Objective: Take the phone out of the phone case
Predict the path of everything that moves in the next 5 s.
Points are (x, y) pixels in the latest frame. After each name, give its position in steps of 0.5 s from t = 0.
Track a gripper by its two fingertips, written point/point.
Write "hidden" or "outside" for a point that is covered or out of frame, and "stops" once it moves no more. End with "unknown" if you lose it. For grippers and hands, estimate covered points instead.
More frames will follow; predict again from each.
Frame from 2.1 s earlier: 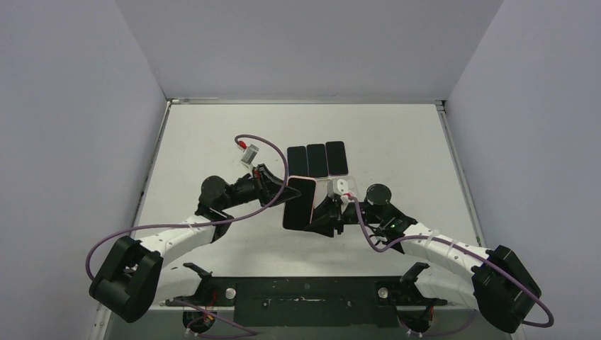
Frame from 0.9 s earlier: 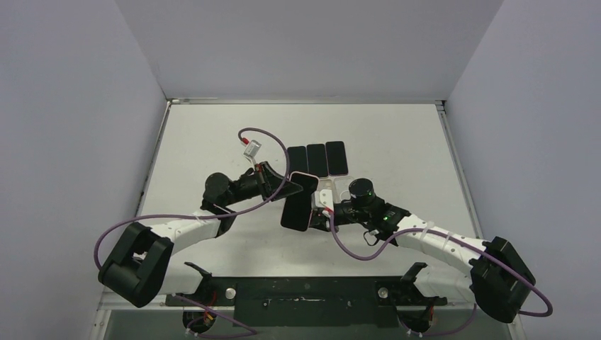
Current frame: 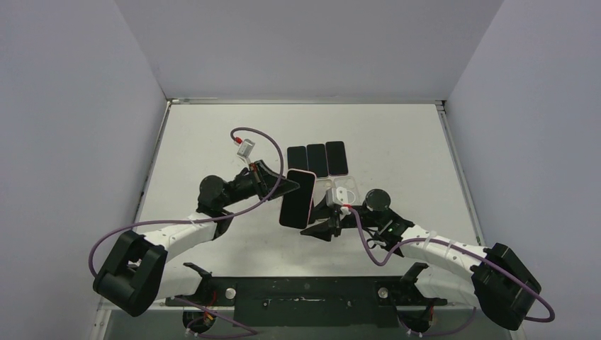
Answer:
black phone: (297, 198) (299, 199) (300, 211) (297, 203) (298, 203) (299, 200) (299, 196) stops
pink phone case: (297, 198) (299, 199) (300, 211) (297, 203) (298, 203) (299, 200) (299, 196) stops
robot's right gripper: (300, 231)/(300, 219) (302, 227)/(302, 224) (307, 214)/(307, 208) (306, 233)/(306, 216) (304, 232)/(304, 221) (304, 228)/(304, 223) (307, 220)/(308, 216) (305, 218)/(307, 215) (305, 218)/(307, 214) (306, 210)/(309, 206) (308, 204)/(311, 200)

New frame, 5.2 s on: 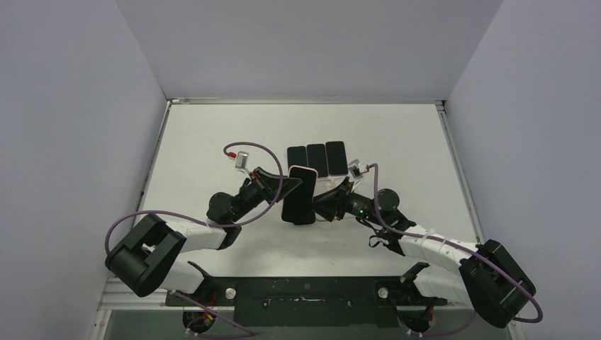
black phone: (300, 194) (296, 196) (290, 200) (288, 196) (285, 193) (285, 192) (285, 192) (287, 194) (291, 196) (305, 180) (312, 174)
pink phone case: (300, 194) (296, 196) (290, 200) (288, 196) (285, 193) (285, 192) (285, 192) (287, 194) (291, 196) (305, 180) (312, 174)
robot's left gripper: (302, 180)/(302, 180) (298, 176)/(299, 176) (295, 186)/(296, 186) (289, 180)/(289, 180) (285, 176)/(286, 175) (285, 176)/(286, 176) (286, 175)/(286, 174) (289, 177)/(289, 177) (292, 180)/(292, 180) (293, 186)/(296, 189) (284, 184)/(289, 194)
robot's right gripper: (308, 203)/(312, 197) (307, 201)/(313, 193) (309, 200)/(315, 186) (295, 222)/(300, 212) (291, 219)/(295, 213) (288, 219)/(292, 214) (288, 217)/(292, 212) (288, 217)/(290, 213) (291, 212)/(292, 209) (302, 197)/(302, 196) (316, 186)/(316, 186)

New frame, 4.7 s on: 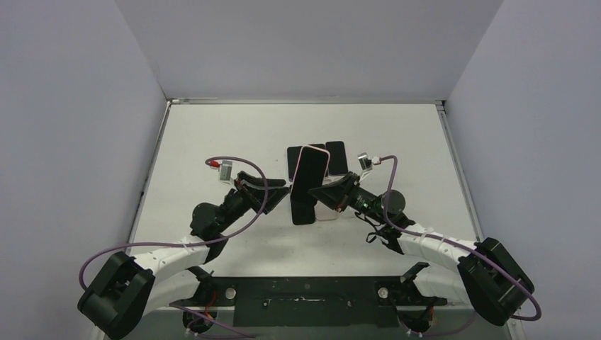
black phone: (310, 175) (314, 174) (316, 173) (316, 174) (316, 175) (315, 179) (312, 189) (313, 196) (316, 202) stops
pink phone case: (310, 175) (314, 174) (316, 173) (316, 174) (316, 175) (315, 179) (305, 171) (283, 183) (258, 200) (258, 207) (256, 211)
robot's left gripper: (285, 181)/(289, 187) (286, 188)/(292, 197) (297, 194)/(302, 204) (302, 191)/(307, 199) (303, 188)/(306, 196) (308, 183)/(309, 190) (301, 179)/(301, 181) (283, 174)/(284, 174) (254, 207)/(256, 206) (249, 220)/(257, 213) (245, 208)/(261, 201)
robot's right gripper: (309, 190)/(310, 189) (316, 187)/(316, 186) (316, 187)/(316, 186) (315, 189)/(315, 188) (315, 191)/(315, 190) (314, 196)/(314, 195) (313, 203)/(313, 201) (315, 214)/(316, 212) (319, 216)/(320, 214) stops

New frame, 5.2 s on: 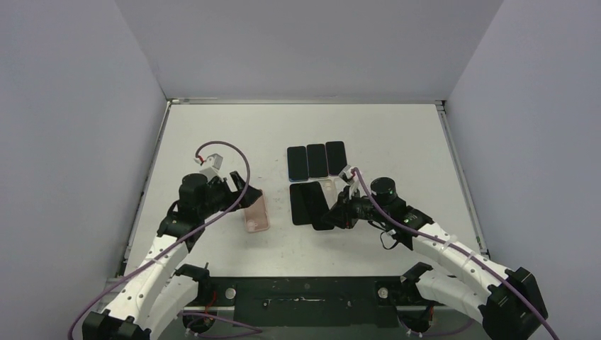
black phone: (317, 206) (313, 205) (305, 211) (301, 217) (297, 213) (279, 195) (268, 180) (263, 172) (265, 169) (267, 173) (272, 169)
robot's left gripper: (243, 196)/(260, 192) (259, 181)/(272, 195) (286, 190)/(291, 211) (293, 206)/(293, 217) (293, 212)/(293, 214) (271, 191)/(272, 191) (254, 173)/(255, 172) (254, 171)/(255, 170) (259, 169)/(260, 168) (254, 181)/(260, 175) (259, 178)/(269, 171)
robot's right gripper: (322, 217)/(324, 216) (320, 215)/(321, 213) (312, 223)/(312, 220) (311, 228)/(311, 225) (312, 229)/(312, 217) (322, 212)/(337, 184) (345, 191)/(372, 180) (363, 186)/(391, 184) stops

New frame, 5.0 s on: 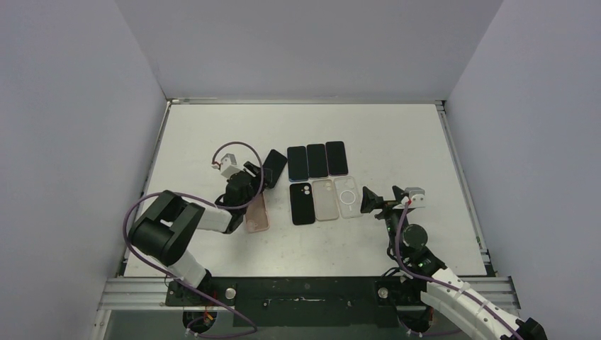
pink phone case: (255, 211) (255, 211) (255, 211) (255, 211) (255, 211) (255, 211) (256, 211) (256, 211) (257, 213) (271, 201) (281, 203)
robot's left gripper: (260, 178)/(270, 170) (262, 180)/(276, 173) (261, 162)/(278, 156) (266, 168)/(283, 163) (267, 169)/(284, 163) (256, 175)/(274, 173) (260, 200)/(269, 200) (265, 200)/(266, 200) (266, 203)/(267, 204) (274, 199)/(274, 200) (286, 215)/(285, 216)
robot's right gripper: (365, 187)/(394, 186) (363, 188)/(392, 187) (363, 188)/(392, 187) (363, 188)/(392, 187) (362, 189)/(391, 187) (362, 189)/(390, 187) (362, 189)/(391, 187) (362, 189)/(391, 187) (360, 189)/(389, 187) (339, 187)/(365, 181) (316, 197)/(336, 185)

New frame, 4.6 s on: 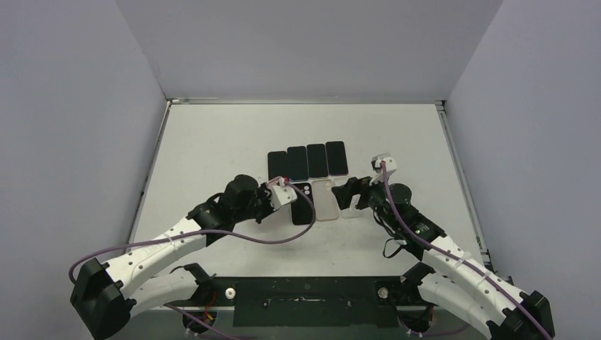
pink phone case: (274, 197) (284, 206) (289, 211) (297, 207) (314, 195) (325, 187) (323, 186) (313, 188) (285, 193) (274, 207) (276, 212)
robot's left gripper: (277, 202)/(277, 203) (288, 219)/(288, 221) (294, 227)/(293, 229) (294, 214)/(291, 229) (292, 195)/(309, 212) (301, 194)/(313, 196) (310, 194)/(315, 194) (302, 192)/(303, 192) (267, 195)/(268, 195) (261, 209)/(263, 209) (265, 215)/(266, 215)
robot's right gripper: (333, 188)/(358, 180) (310, 201)/(327, 188) (300, 219)/(306, 210) (309, 213)/(311, 211) (328, 203)/(330, 202) (332, 197)/(334, 196) (329, 199)/(331, 198) (324, 203)/(333, 198) (335, 198)/(356, 190) (356, 194)/(381, 189) (358, 195)/(384, 190)

